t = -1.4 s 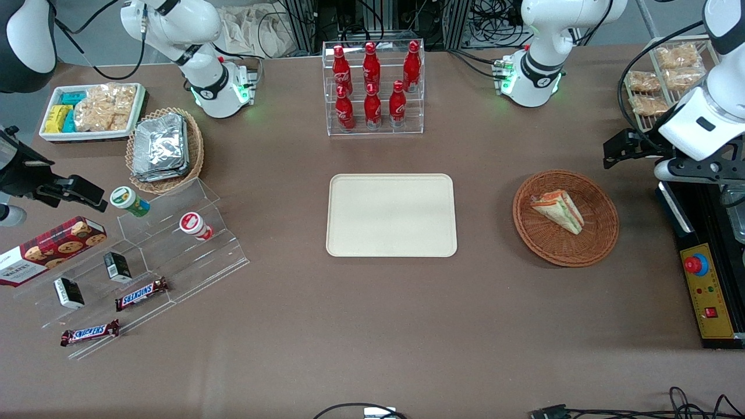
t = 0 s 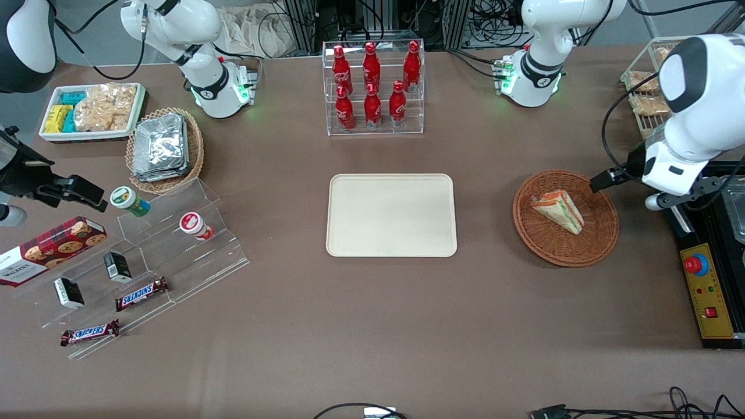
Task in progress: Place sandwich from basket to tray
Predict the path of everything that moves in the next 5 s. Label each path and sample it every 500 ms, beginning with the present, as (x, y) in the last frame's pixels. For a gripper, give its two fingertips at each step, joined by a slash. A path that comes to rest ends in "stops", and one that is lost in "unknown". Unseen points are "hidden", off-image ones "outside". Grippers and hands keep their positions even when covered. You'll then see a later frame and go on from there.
wrapped triangular sandwich: (560, 211) (560, 211) (560, 211) (560, 211) (560, 211) (561, 211) (561, 212) (546, 209) (529, 206) (493, 205) (451, 209)
gripper: (594, 189)/(629, 176) (576, 198)/(604, 182) (561, 202)/(585, 183) (556, 206)/(578, 188) (552, 213)/(573, 195) (550, 214)/(564, 200) (554, 211)/(561, 205) (556, 196)/(562, 194) (523, 193)/(530, 192) (488, 189)/(495, 190) (448, 192)/(454, 194)

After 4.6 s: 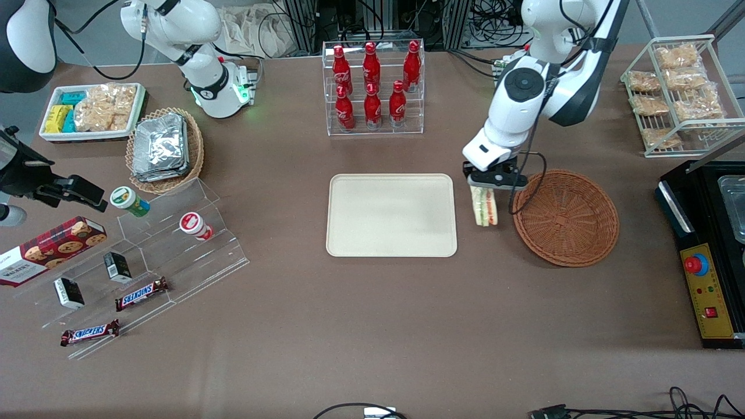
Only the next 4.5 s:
wrapped triangular sandwich: (484, 205) (444, 210) (432, 210) (431, 213) (432, 215) (432, 215) hidden (432, 215) stops
gripper: (478, 190)/(485, 190) (440, 192)/(446, 194) (429, 193)/(434, 194) (430, 204)/(435, 205) (425, 207)/(436, 209) (423, 217)/(454, 219) (445, 238)/(480, 232) (510, 258)/(545, 242) (548, 248)/(587, 234) (605, 211)/(648, 204)

